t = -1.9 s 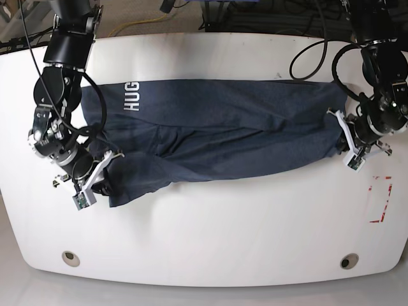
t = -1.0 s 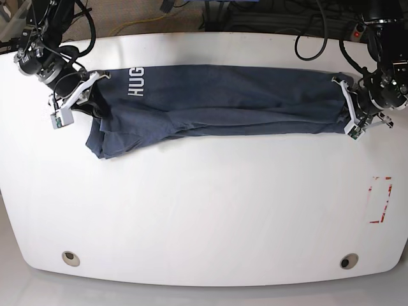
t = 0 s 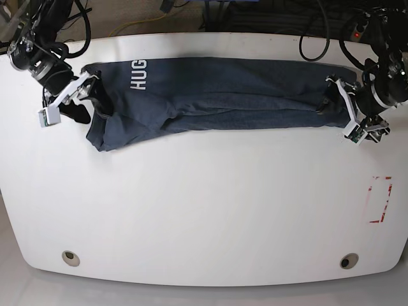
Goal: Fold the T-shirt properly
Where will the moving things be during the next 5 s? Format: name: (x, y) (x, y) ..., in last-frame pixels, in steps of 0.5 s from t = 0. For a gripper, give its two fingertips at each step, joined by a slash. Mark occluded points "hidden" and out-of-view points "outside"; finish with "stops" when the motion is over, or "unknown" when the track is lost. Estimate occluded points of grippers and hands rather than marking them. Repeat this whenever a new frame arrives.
navy T-shirt with white lettering: (212, 98) (212, 98) (208, 91) (210, 91) (213, 91) (214, 91) (214, 91) (214, 96) (204, 106) (189, 107) (187, 109)
robot's left gripper: (345, 139)/(320, 118) (335, 135)/(311, 114) (350, 111)/(328, 92) (348, 120)/(326, 100) (366, 136)/(340, 123) (363, 110)/(341, 106) (346, 104)/(331, 102) (342, 109)/(340, 109) (297, 131)/(295, 130) (251, 136)/(249, 134) (237, 150)/(217, 130)
robot's right gripper: (106, 114)/(87, 118) (125, 129)/(109, 132) (120, 98)/(103, 103) (117, 105)/(98, 112) (145, 97)/(130, 102) (154, 105)/(140, 110) (154, 105)/(139, 110) (154, 113)/(139, 118) (157, 117)/(141, 123) stops

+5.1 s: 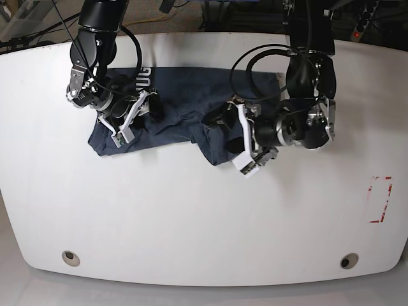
navy T-shirt with white lettering: (187, 110) (187, 113) (187, 113) (186, 113) (185, 113) (180, 111) (172, 108) (165, 104) (162, 102) stops
robot's left gripper: (225, 152)/(206, 131) (239, 168)/(218, 143) (321, 155)/(297, 137) (341, 144)/(317, 128) (347, 139)/(322, 125) (346, 138)/(322, 123) (343, 136)/(319, 120) (333, 133)/(310, 116) (295, 136)/(275, 113) (247, 133)/(230, 106) (225, 113)/(214, 85)
robot's right gripper: (156, 119)/(141, 125) (153, 126)/(136, 133) (167, 133)/(151, 141) (204, 111)/(180, 128) (221, 107)/(200, 122) (217, 121)/(216, 122) (202, 98)/(201, 99) (180, 93)/(179, 94) (155, 88)/(137, 94) (113, 120)/(94, 124) (97, 127)/(80, 127)

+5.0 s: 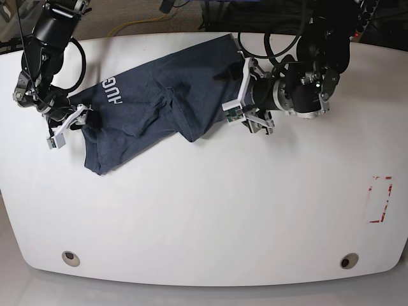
navy T-shirt with white lettering: (162, 102) (164, 101) (173, 109) (181, 117) (190, 125) (190, 125) (190, 125) (186, 122) (175, 119) (170, 120) (163, 120)
robot's left gripper: (225, 113)/(214, 85) (237, 95)/(230, 70) (270, 137)/(261, 113) (298, 170)/(284, 146) (358, 142)/(337, 126) (365, 134)/(344, 119) (365, 134)/(344, 119) (359, 133)/(338, 118) (319, 152)/(298, 135) (234, 153)/(217, 131) (244, 142)/(226, 123)
robot's right gripper: (97, 127)/(80, 127) (102, 128)/(85, 129) (133, 118)/(114, 124) (168, 119)/(149, 131) (206, 143)/(191, 153) (235, 132)/(218, 144) (233, 134)/(232, 135) (218, 127)/(218, 128) (195, 126)/(195, 126) (190, 127)/(189, 127) (178, 127)/(177, 127)

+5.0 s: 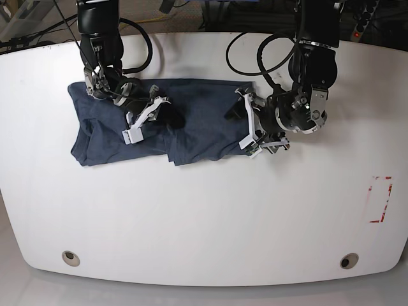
navy T-shirt with white lettering: (163, 120) (160, 123) (161, 124) (161, 124) (161, 124) (165, 124) (171, 123) (174, 125) (184, 129) (202, 131) (212, 130)
robot's left gripper: (244, 142)/(226, 123) (250, 143)/(233, 126) (265, 155)/(248, 137) (252, 165)/(234, 144) (233, 146)/(218, 126) (238, 144)/(223, 124) (248, 144)/(233, 125) (246, 142)/(231, 122) (241, 139)/(226, 120) stops
robot's right gripper: (178, 127)/(177, 127) (174, 128)/(174, 128) (189, 135)/(173, 140) (125, 151)/(108, 151) (77, 136)/(65, 128) (93, 130)/(79, 121) (110, 127)/(107, 125) (107, 133)/(105, 133) (144, 155)/(142, 156) (201, 155)/(199, 156) (236, 128)/(215, 144)

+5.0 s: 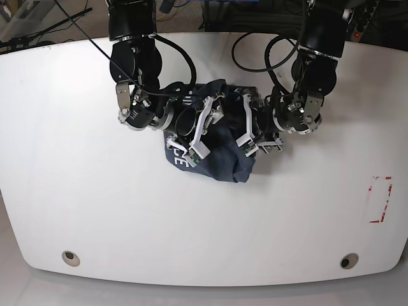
navy T-shirt with white lettering: (212, 130) (222, 135) (225, 135) (226, 135) (225, 136) (218, 139) (211, 142) (207, 143) (208, 142) (215, 141) (221, 140)
robot's left gripper: (240, 138)/(225, 119) (265, 164)/(246, 147) (328, 153)/(307, 137) (347, 148)/(325, 133) (290, 137)/(272, 116) (254, 136)/(238, 115) (270, 134)/(254, 113) (262, 148)/(246, 125) (204, 134)/(190, 111) (247, 134)/(234, 112) (290, 155)/(275, 134)
robot's right gripper: (236, 128)/(215, 144) (221, 128)/(201, 145) (235, 112)/(217, 127) (253, 104)/(238, 119) (240, 160)/(222, 175) (207, 174)/(191, 179) (187, 175)/(175, 179) (158, 171)/(145, 176) (154, 163)/(143, 166) (154, 158)/(143, 160) (171, 148)/(160, 155)

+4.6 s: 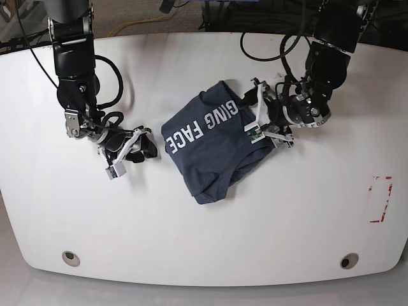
navy T-shirt with white lettering: (217, 141) (222, 140) (227, 140) (232, 138) (236, 136) (238, 137) (238, 138) (239, 139) (240, 139) (240, 140) (239, 144)
robot's left gripper: (253, 136)/(240, 114) (299, 164)/(282, 143) (269, 162)/(251, 141) (242, 132)/(226, 111) (256, 127)/(242, 109) (262, 129)/(248, 111) (262, 128)/(248, 110) (261, 124)/(246, 106) (262, 122)/(247, 104) (261, 136)/(247, 116) (270, 155)/(253, 136)
robot's right gripper: (154, 157)/(143, 160) (177, 146)/(165, 155) (200, 152)/(188, 161) (199, 176)/(187, 181) (191, 178)/(180, 181) (201, 181)/(190, 184) (202, 177)/(202, 177) (198, 195)/(197, 195) (196, 200)/(178, 202) (199, 180)/(181, 191) (198, 158)/(182, 169)

